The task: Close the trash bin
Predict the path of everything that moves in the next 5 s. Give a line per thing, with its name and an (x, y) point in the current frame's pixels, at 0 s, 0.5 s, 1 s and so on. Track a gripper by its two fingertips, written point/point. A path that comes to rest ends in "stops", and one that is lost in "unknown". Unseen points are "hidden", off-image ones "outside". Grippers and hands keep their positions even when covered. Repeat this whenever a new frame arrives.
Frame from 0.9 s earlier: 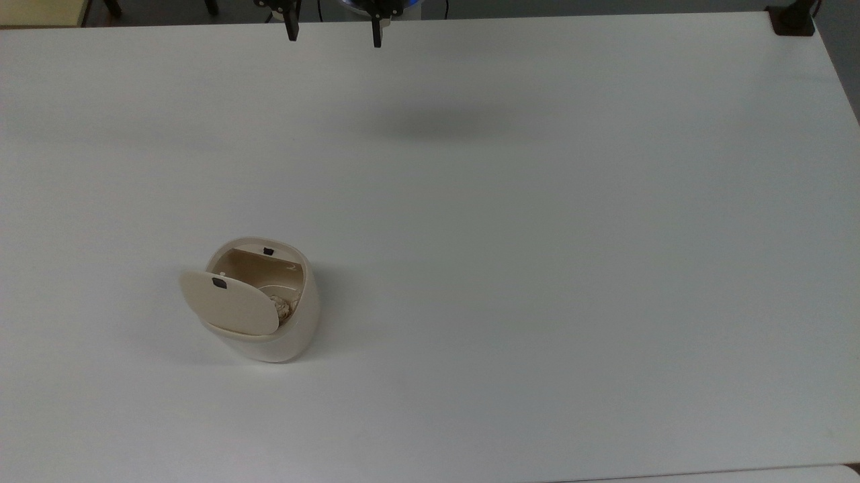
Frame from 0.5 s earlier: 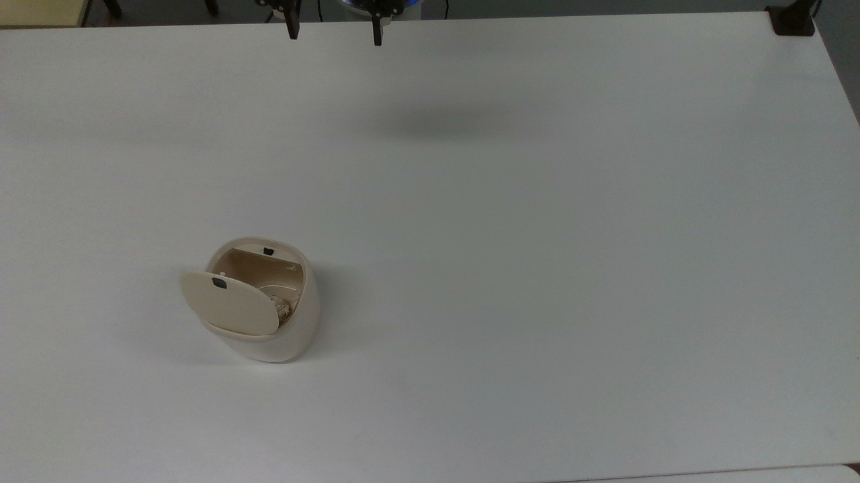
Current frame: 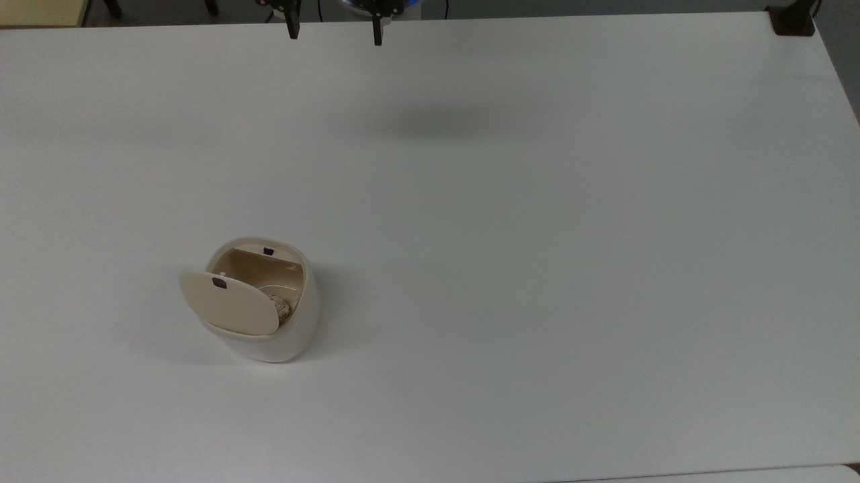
beige trash bin lid: (230, 302) (230, 302) (230, 302) (230, 302) (230, 302) (230, 302) (231, 304) (237, 292) (248, 289) stops
gripper: (301, 37)/(376, 43) (302, 36)/(376, 45) (292, 56)/(358, 79) (254, 157)/(261, 164) (202, 278)/(202, 279) (218, 303)/(218, 303) (225, 301)/(225, 302) (233, 275)/(234, 275) (271, 273)/(271, 273) (285, 271)/(286, 271) (273, 257)/(273, 257)

